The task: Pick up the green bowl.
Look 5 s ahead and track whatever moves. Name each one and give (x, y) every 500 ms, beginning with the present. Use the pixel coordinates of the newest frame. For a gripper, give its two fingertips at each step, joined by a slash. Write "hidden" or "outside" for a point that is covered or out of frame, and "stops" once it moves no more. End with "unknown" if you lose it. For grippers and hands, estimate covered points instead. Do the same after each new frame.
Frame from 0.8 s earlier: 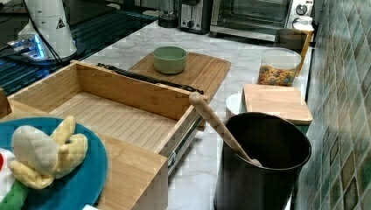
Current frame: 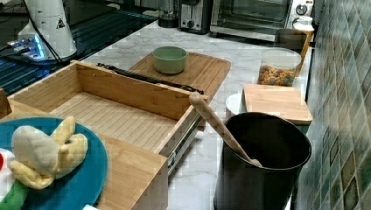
black robot gripper: outside outside (146, 18)/(179, 19) (147, 21)/(179, 21) (148, 31)/(179, 31) (149, 44)/(179, 43) (147, 54)/(173, 53) (147, 58)/(166, 57) (148, 62)/(160, 61) (149, 64)/(155, 63) (151, 58)/(156, 56)

